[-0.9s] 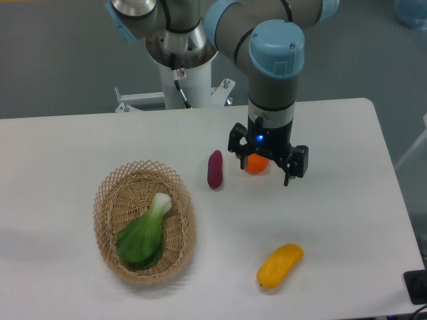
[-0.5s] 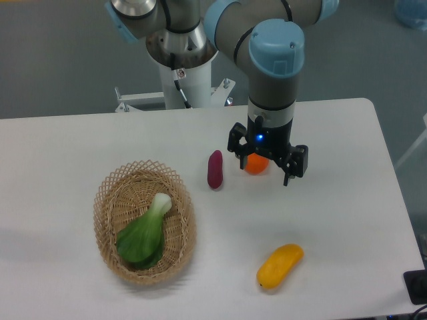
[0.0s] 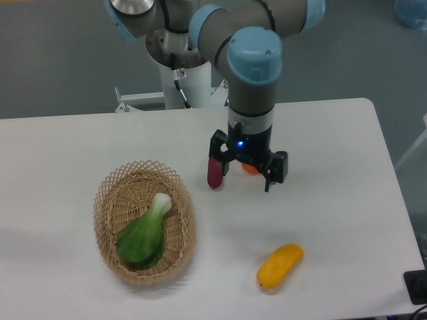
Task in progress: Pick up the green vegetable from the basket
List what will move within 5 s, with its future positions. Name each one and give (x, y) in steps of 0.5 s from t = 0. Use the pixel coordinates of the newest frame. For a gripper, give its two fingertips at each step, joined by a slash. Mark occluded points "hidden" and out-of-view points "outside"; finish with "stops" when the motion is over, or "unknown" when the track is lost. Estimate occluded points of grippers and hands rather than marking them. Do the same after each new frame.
green bok choy: (143, 235) (143, 235) (143, 235) (143, 235) (143, 235) (143, 235) (141, 237) (168, 234) (209, 229) (245, 223) (264, 214)
gripper: (268, 186)/(229, 172) (223, 207)/(185, 194) (183, 214)/(150, 198) (170, 213)/(141, 195) (174, 209)/(145, 192) (169, 213)/(141, 196) (162, 211)/(152, 205) (160, 213)/(154, 210) (198, 218)/(190, 214) (274, 189)/(265, 185) (314, 171)/(304, 167)

